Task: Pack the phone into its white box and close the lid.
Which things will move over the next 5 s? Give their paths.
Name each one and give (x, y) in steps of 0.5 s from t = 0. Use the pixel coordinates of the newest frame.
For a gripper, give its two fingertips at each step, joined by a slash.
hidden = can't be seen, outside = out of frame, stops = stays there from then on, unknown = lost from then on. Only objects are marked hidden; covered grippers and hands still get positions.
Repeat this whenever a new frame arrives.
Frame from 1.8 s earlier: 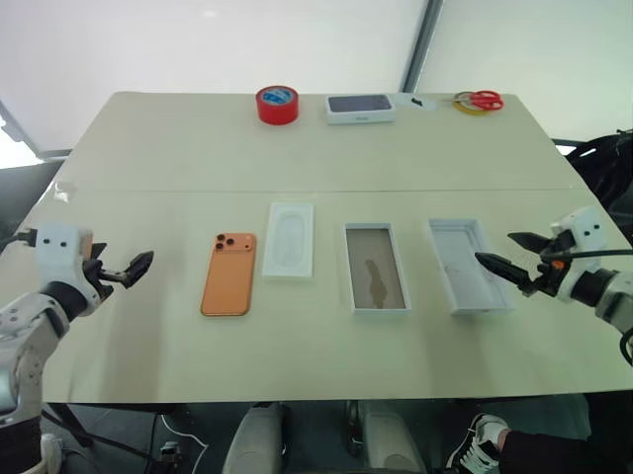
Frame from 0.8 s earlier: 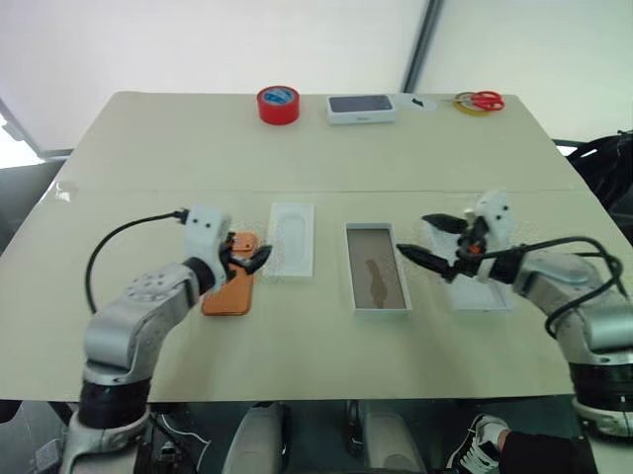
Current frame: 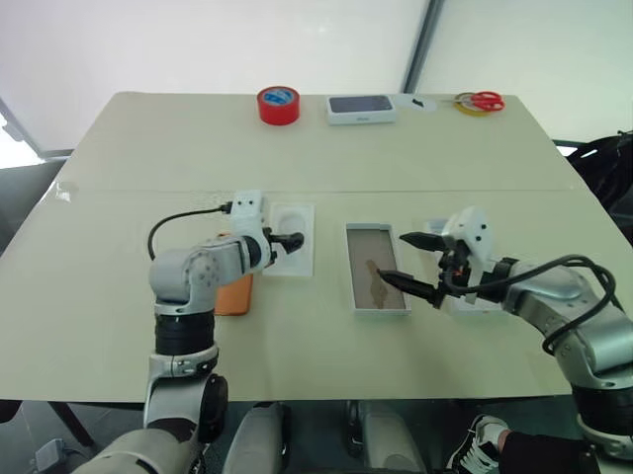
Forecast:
white insert tray: (289, 240) (295, 240) (296, 238) (297, 240) (298, 242) (301, 253) (302, 258) (304, 263) (311, 262) stops
white box base with brown interior: (377, 269) (377, 269) (379, 270) (358, 267) (337, 265) (323, 264) stops
left gripper: (303, 237)/(274, 242) (290, 251)/(278, 243) (291, 248)/(282, 244) (290, 250)/(282, 244) (289, 251)/(282, 245) (291, 262)/(285, 253) (275, 254)/(257, 247) (259, 247)/(230, 242) (228, 264)/(191, 249) (233, 288)/(198, 267) (240, 304)/(208, 278)
right gripper: (377, 272)/(399, 236) (375, 324)/(381, 276) (380, 316)/(384, 307) (375, 298)/(381, 281) (371, 280)/(378, 254) (367, 267)/(376, 234) (351, 256)/(357, 236) (335, 246)/(338, 237) (304, 240)/(307, 236) (312, 244)/(314, 240) (316, 256)/(318, 251)

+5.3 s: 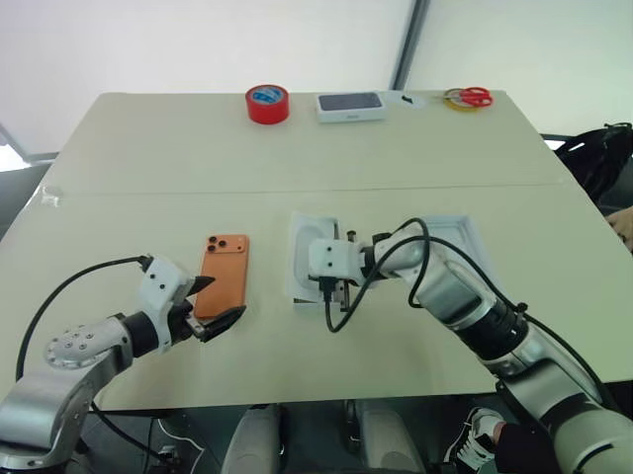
orange phone: (224, 276) (224, 276) (224, 276) (224, 276) (229, 276) (239, 276) (240, 274) (242, 271) (251, 258) (272, 231) (320, 246)
white insert tray: (313, 258) (320, 259) (321, 264) (321, 264) (321, 264) (321, 264) (321, 264) (321, 264) (323, 264) (329, 264) (329, 264)
left gripper: (246, 306)/(216, 278) (256, 326)/(228, 291) (250, 306)/(220, 285) (241, 282)/(209, 278) (244, 269)/(211, 276) (254, 271)/(223, 277) (253, 268)/(230, 277) (253, 265)/(239, 275) (252, 256)/(247, 263) (273, 228)/(268, 235) (321, 243)/(316, 249)
right gripper: (315, 271)/(316, 266) (332, 281)/(332, 276) (308, 279)/(308, 274) (277, 276)/(278, 271) (260, 273)/(261, 268) (262, 273)/(263, 268) (262, 273)/(263, 268) (263, 274)/(264, 269) (278, 266)/(279, 261) (329, 235)/(331, 231) (386, 238)/(388, 234)

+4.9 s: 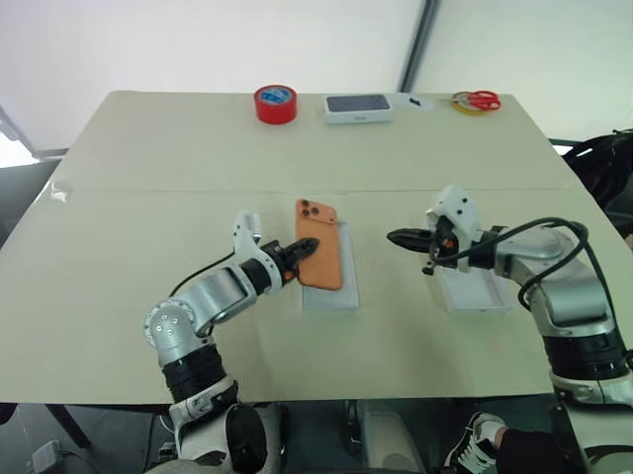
orange phone: (318, 244) (324, 256) (326, 260) (328, 262) (349, 273) (383, 291) (410, 305) stops
white insert tray: (329, 264) (329, 264) (329, 264) (329, 264) (350, 274) (383, 292) (410, 306) stops
white box base with brown interior: (329, 266) (329, 266) (329, 266) (329, 266) (350, 276) (383, 294) (410, 308) stops
white box lid with orange phone picture: (468, 265) (470, 266) (470, 266) (470, 266) (471, 266) (472, 266) (474, 266) (475, 266) (475, 266) (440, 241) (373, 239)
left gripper: (319, 241)/(315, 247) (325, 251)/(320, 258) (330, 244)/(315, 255) (278, 251)/(270, 256) (295, 270)/(292, 274) (342, 291)/(339, 294) (380, 307)/(377, 310) (341, 279)/(338, 282) (331, 306)/(328, 309) (317, 305)/(314, 308) (300, 286)/(297, 290)
right gripper: (387, 237)/(389, 233) (384, 241)/(386, 237) (380, 243)/(382, 239) (378, 253)/(380, 249) (390, 268)/(392, 264) (417, 287)/(418, 283) (439, 303)/(440, 299) (442, 271)/(457, 249) (439, 269)/(454, 264) (417, 246)/(422, 248) (357, 237)/(361, 241)

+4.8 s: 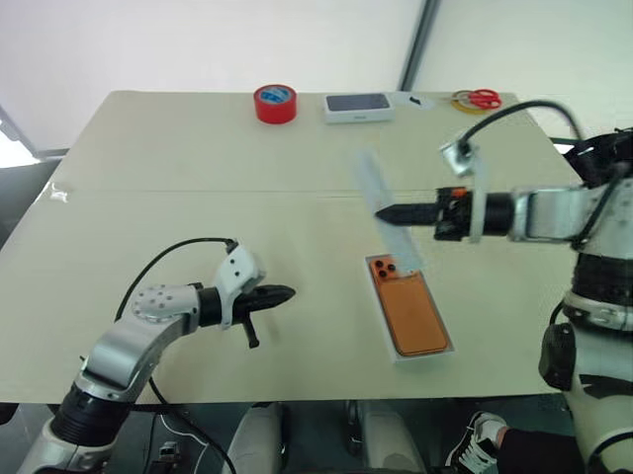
white box lid with orange phone picture: (389, 213) (349, 278) (379, 279) (381, 291) (379, 292) (402, 299) (414, 301) stops
left gripper: (296, 290)/(293, 294) (307, 280)/(304, 284) (361, 273)/(358, 276) (380, 271)/(377, 275) (340, 271)/(337, 275) (364, 298)/(361, 302) (377, 302)/(374, 305) (380, 302)/(377, 305) (375, 296)/(372, 300) (372, 289)/(369, 293) (375, 287)/(372, 291)
right gripper: (375, 213)/(379, 217) (331, 273)/(335, 276) (386, 239)/(391, 244) (437, 241)/(442, 241) (420, 267)/(423, 263) (426, 278)/(428, 274) (437, 284)/(439, 280) stops

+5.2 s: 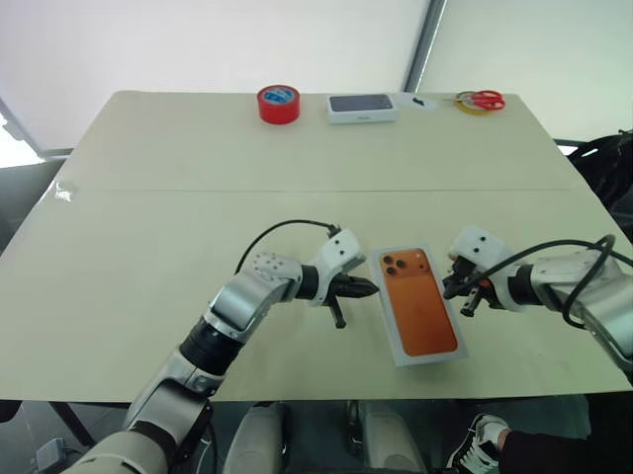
left gripper: (379, 287)/(376, 291) (376, 276)/(373, 279) (394, 256)/(391, 260) (367, 251)/(364, 255) (363, 281)/(360, 285) (388, 309)/(385, 313) (389, 291)/(386, 294) (387, 287)/(384, 290) (382, 287)/(379, 290) (397, 259)/(394, 262) (375, 255)/(372, 259)
right gripper: (442, 284)/(444, 280) (442, 284)/(444, 280) (436, 317)/(438, 313) (439, 297)/(441, 293) (452, 300)/(454, 296) (452, 314)/(454, 310) (452, 313)/(454, 309) (451, 304)/(453, 300) (449, 307)/(451, 303) (434, 315)/(436, 311) (428, 296)/(430, 292)

